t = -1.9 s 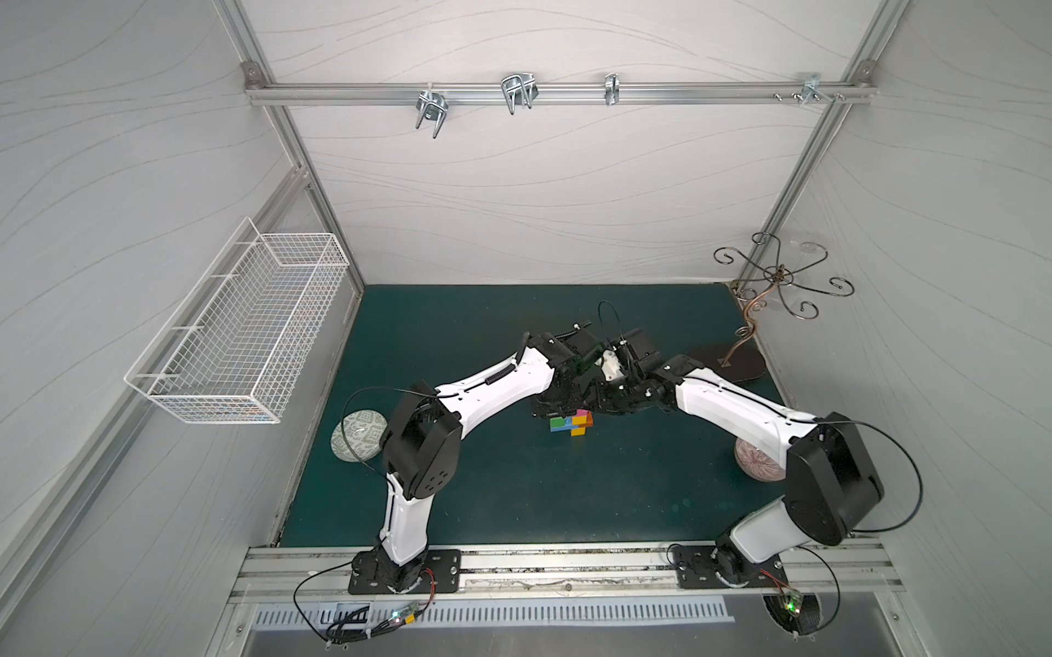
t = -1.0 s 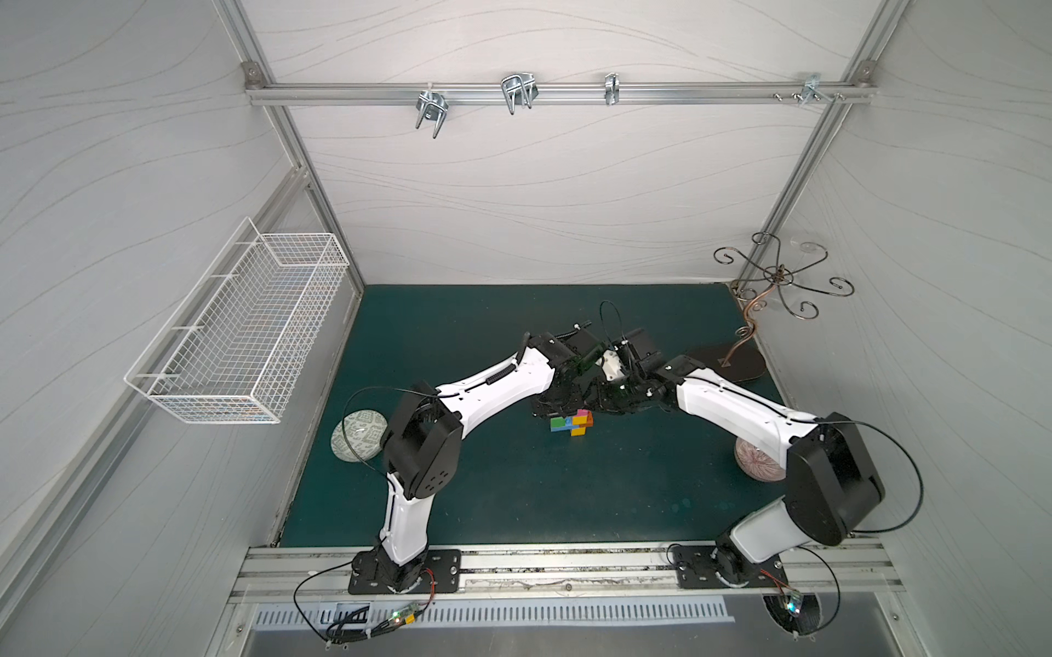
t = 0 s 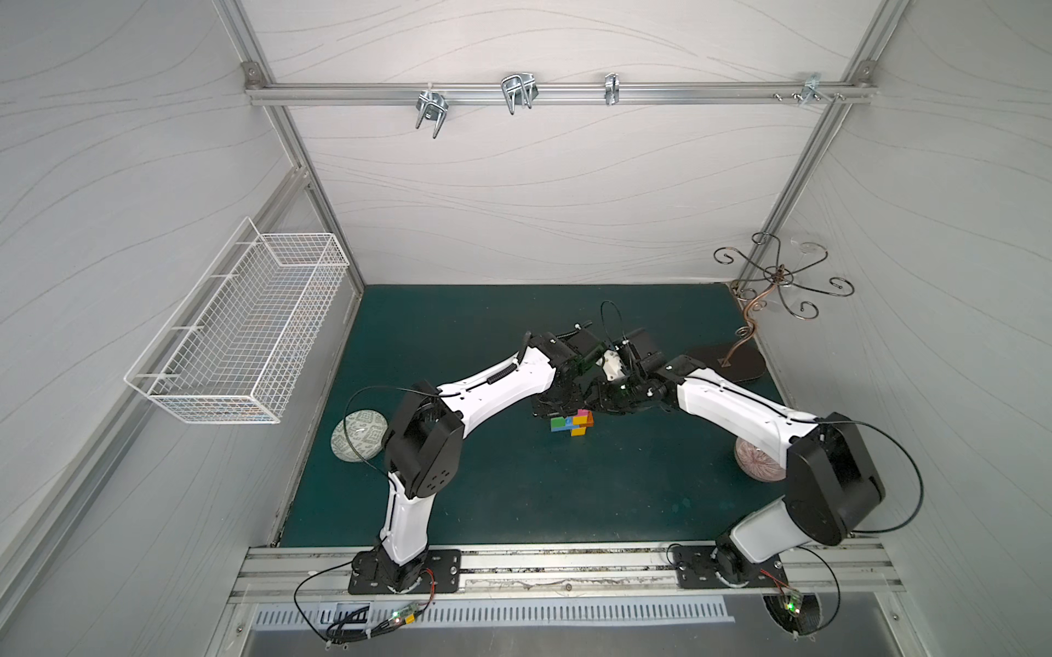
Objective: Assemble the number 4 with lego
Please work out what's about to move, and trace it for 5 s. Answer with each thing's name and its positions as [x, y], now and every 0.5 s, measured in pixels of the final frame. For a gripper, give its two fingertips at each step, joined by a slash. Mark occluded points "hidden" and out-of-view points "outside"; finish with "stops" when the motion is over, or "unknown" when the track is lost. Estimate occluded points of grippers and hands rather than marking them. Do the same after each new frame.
green lego brick: [557, 419] [557, 419] [559, 419] [559, 417] [559, 416] [561, 416] [559, 414] [546, 421] [535, 425] stops
multicolored lego assembly: [575, 419] [575, 419] [575, 419] [575, 419] [575, 419] [577, 419] [576, 419] [564, 420] [554, 420] stops
left gripper: [552, 417]/[569, 416] [552, 417]/[569, 416] [554, 419]/[570, 417] [551, 414]/[572, 412] [544, 406]/[569, 397] [529, 419]/[552, 407] [525, 421]/[549, 409] [521, 423]/[544, 410] [518, 428]/[527, 410] [514, 431]/[512, 408] [507, 432]/[504, 405]
right gripper: [588, 412]/[582, 402] [588, 412]/[582, 402] [588, 412]/[582, 402] [588, 412]/[582, 402] [588, 412]/[582, 402] [590, 412]/[585, 402] [589, 411]/[583, 401] [584, 404]/[577, 395] [578, 407]/[570, 397] [572, 418]/[560, 407] [565, 428]/[548, 416]

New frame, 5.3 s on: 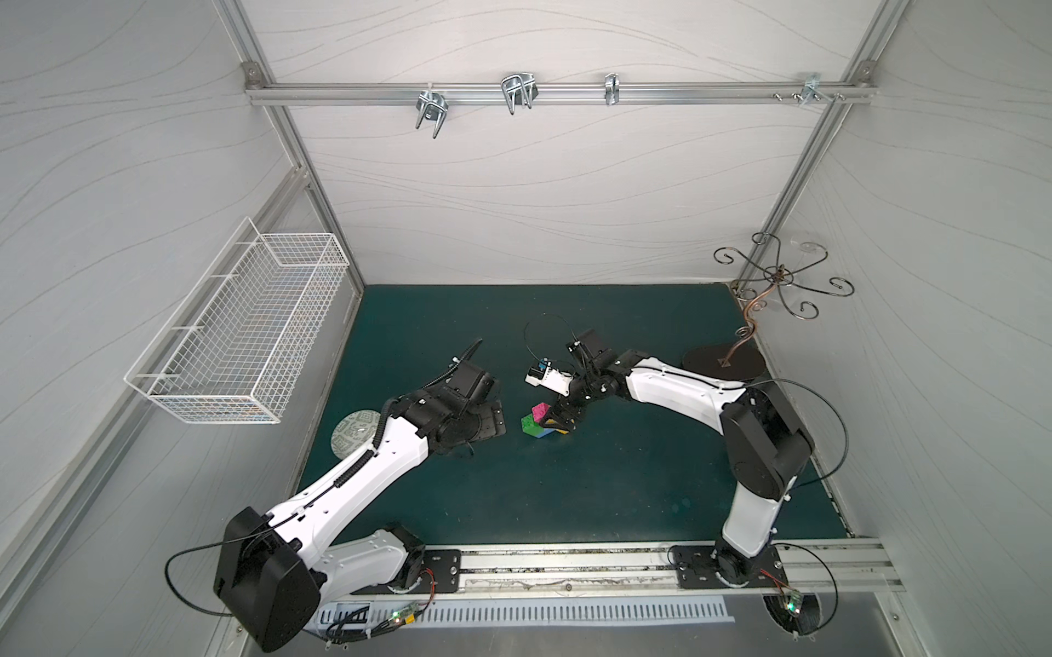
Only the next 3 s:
green lego brick: [531, 425] [530, 422] [537, 416] [548, 413] stops
multicolored lego assembly: [549, 420] [549, 422] [557, 419] [567, 419] stops
left gripper: [503, 432]/[500, 404] [502, 432]/[497, 404] [501, 432]/[496, 402] [502, 428]/[497, 398] [501, 425]/[496, 394] [475, 419]/[472, 388] [457, 407]/[457, 381]
right gripper: [561, 434]/[541, 422] [557, 428]/[540, 419] [562, 417]/[549, 412] [571, 414]/[560, 409] [579, 417]/[569, 412] [602, 397]/[598, 379] [644, 394]/[643, 371]

